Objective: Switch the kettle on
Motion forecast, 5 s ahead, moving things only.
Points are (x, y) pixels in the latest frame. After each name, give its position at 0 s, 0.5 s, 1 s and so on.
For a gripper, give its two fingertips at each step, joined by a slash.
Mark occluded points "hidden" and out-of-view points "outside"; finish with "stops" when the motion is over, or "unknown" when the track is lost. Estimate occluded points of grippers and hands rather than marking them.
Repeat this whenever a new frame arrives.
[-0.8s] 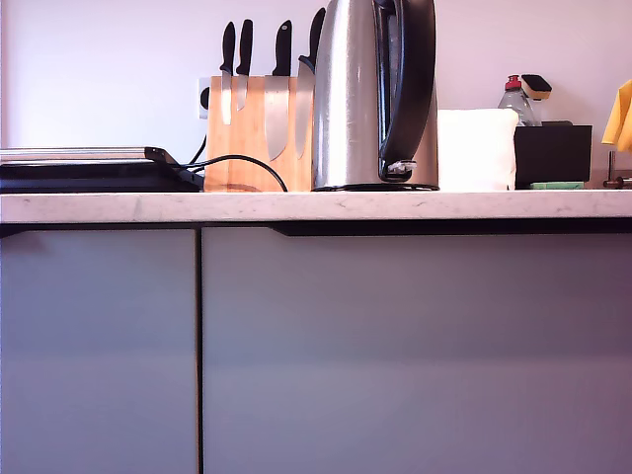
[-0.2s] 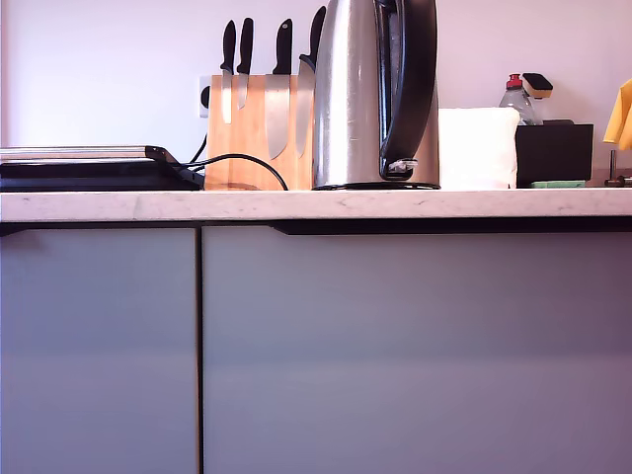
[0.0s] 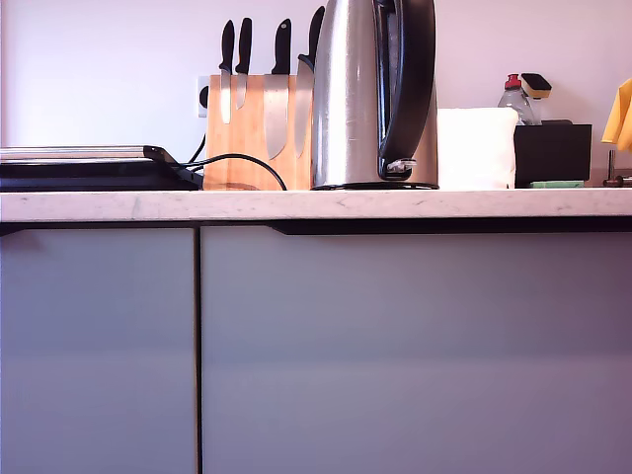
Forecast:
left gripper: outside outside (117, 40)/(114, 50) (136, 55)/(133, 66) (149, 65)/(146, 76) (149, 66)/(146, 76) (149, 66)/(146, 76) (96, 94)/(93, 103) (42, 121)/(39, 130) outside outside
right gripper: outside (615, 1)/(618, 7) (534, 47)/(538, 54) (435, 105)/(439, 111) (405, 125)/(409, 131) (403, 130)/(407, 136) (401, 135)/(405, 141) (474, 70)/(477, 77) (546, 4)/(550, 12) outside outside

